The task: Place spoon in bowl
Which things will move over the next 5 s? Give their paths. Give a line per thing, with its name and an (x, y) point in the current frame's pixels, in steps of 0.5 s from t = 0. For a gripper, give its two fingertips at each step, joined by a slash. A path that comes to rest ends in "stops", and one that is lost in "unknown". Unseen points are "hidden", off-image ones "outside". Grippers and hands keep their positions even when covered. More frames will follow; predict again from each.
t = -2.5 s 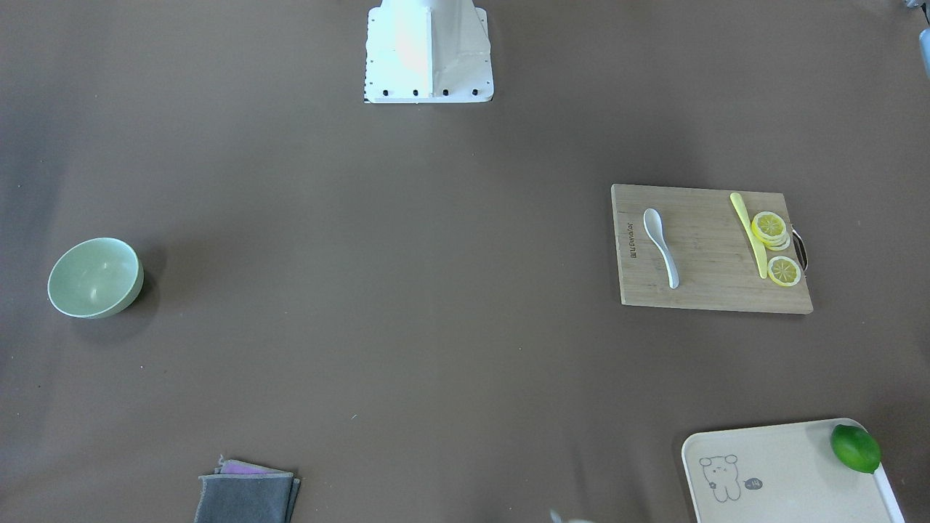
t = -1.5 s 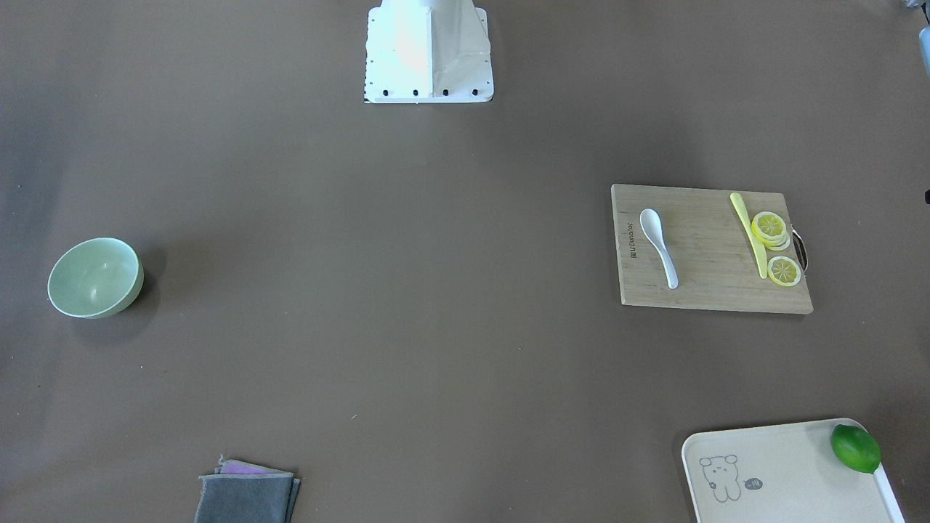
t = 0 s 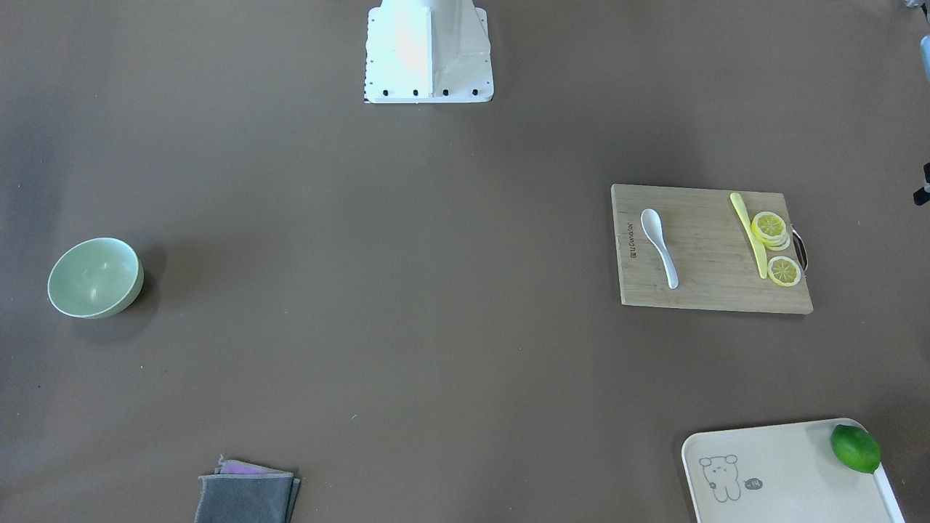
pale green bowl: (96, 278) (96, 278) (96, 278) (96, 278) (134, 274) (185, 270) (329, 240) (399, 220) (433, 206) (449, 202) (449, 202)
robot's left gripper: outside/(919, 202) outside/(918, 200) outside/(915, 202) outside/(907, 197) outside/(907, 198) (904, 220)/(851, 212) (774, 242)/(725, 240) (707, 246)/(663, 249) (694, 247)/(653, 250) (684, 245)/(646, 247) (674, 248)/(643, 249)
robot's right gripper: outside outside (53, 280)/outside (75, 282)/(26, 292) (73, 283)/(53, 287) (137, 278)/(134, 278) (308, 246)/(306, 246) (391, 215)/(389, 215) (416, 201)/(414, 201) (420, 206)/(392, 206) (398, 206)/(351, 206)

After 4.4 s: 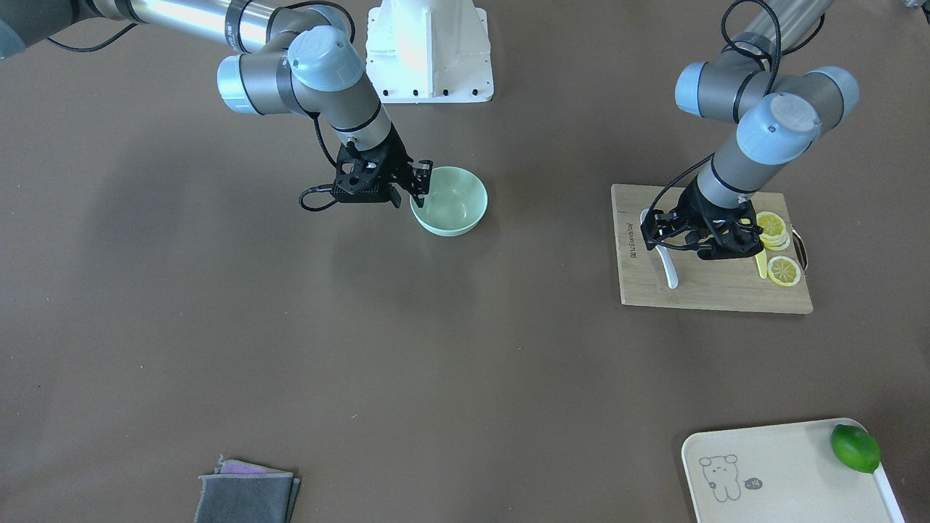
white spoon: (658, 244) (658, 244) (655, 243) (614, 232) (574, 221) (532, 216) (489, 216) (453, 216) stops
robot's left gripper: (686, 246)/(649, 248) (678, 246)/(644, 247) (669, 252)/(642, 253) (657, 254)/(648, 254) (607, 240)/(599, 239) (483, 201)/(479, 200) (457, 200)/(448, 198) (514, 205)/(463, 197) (709, 226)/(646, 212) (925, 202)/(857, 182) outside/(898, 160)
robot's right gripper: (421, 204)/(404, 204) (402, 206)/(355, 206) (393, 208)/(347, 208) (389, 209)/(342, 209) (345, 222)/(298, 221) (241, 242)/(191, 242) (190, 246)/(138, 247) (139, 247)/(85, 250) (12, 246)/outside outside outside

